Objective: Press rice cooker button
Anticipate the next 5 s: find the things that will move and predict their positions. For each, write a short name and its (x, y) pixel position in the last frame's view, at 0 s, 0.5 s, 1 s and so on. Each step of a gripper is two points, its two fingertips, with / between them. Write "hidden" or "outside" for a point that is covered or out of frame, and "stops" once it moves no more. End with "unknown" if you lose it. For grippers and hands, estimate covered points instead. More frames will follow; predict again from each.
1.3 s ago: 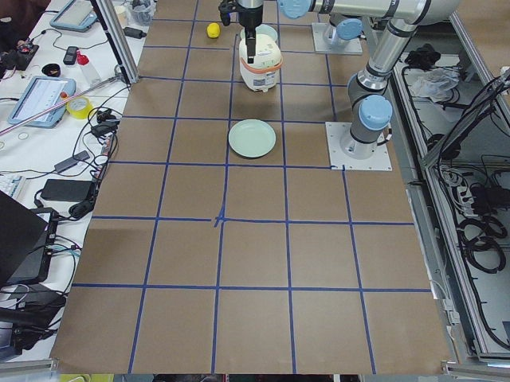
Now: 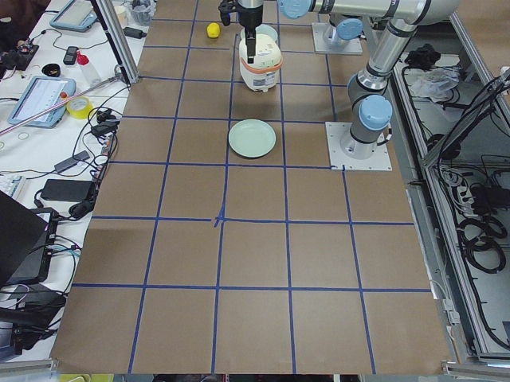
robot's right gripper: outside outside outside outside outside outside (247, 13)/(247, 13) (250, 26)/(250, 26) (252, 33)/(252, 33) (253, 36)/(253, 36) (253, 38)/(253, 38)

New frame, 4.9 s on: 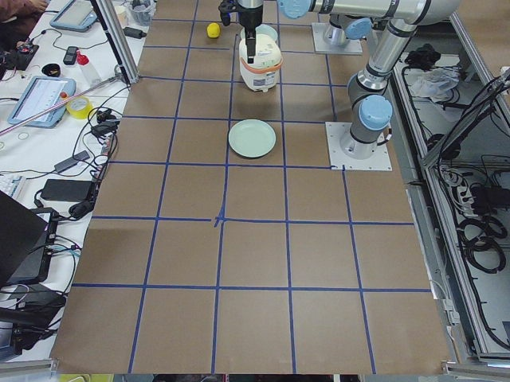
robot's right gripper: (253, 38)/(253, 38) (253, 39)/(253, 39) (253, 39)/(253, 39) (253, 40)/(253, 40) (250, 36)/(250, 36) (244, 21)/(244, 18) (239, 6)/outside outside outside stops

